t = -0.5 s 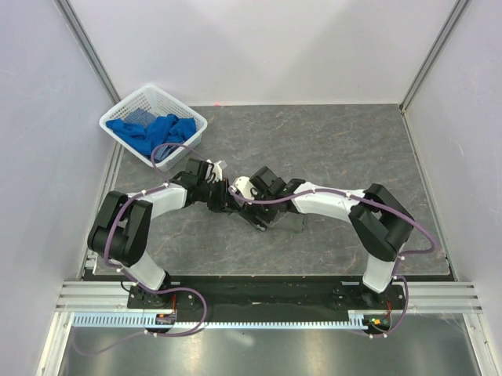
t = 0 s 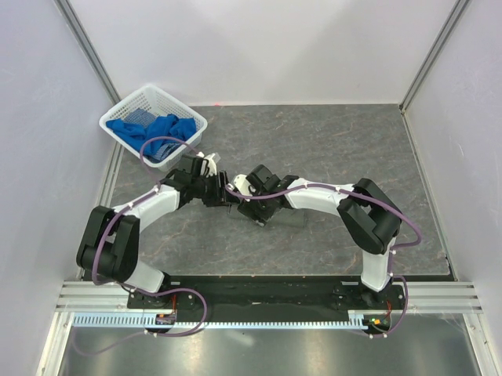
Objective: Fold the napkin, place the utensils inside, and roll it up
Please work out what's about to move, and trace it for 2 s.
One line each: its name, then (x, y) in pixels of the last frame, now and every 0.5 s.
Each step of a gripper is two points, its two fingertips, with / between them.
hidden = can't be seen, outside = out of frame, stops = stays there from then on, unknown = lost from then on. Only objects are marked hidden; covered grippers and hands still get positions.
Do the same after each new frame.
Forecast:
rolled grey napkin: (268, 215) (273, 209) (279, 182) stops
robot's left gripper: (229, 203)/(239, 201) (221, 203)/(234, 200) (206, 197)/(221, 193) (191, 172)/(209, 170) (175, 159)/(197, 163)
robot's right gripper: (256, 222)/(263, 208) (261, 213)/(266, 203) (269, 186)/(276, 177) (259, 174)/(273, 160) (293, 152)/(316, 141)

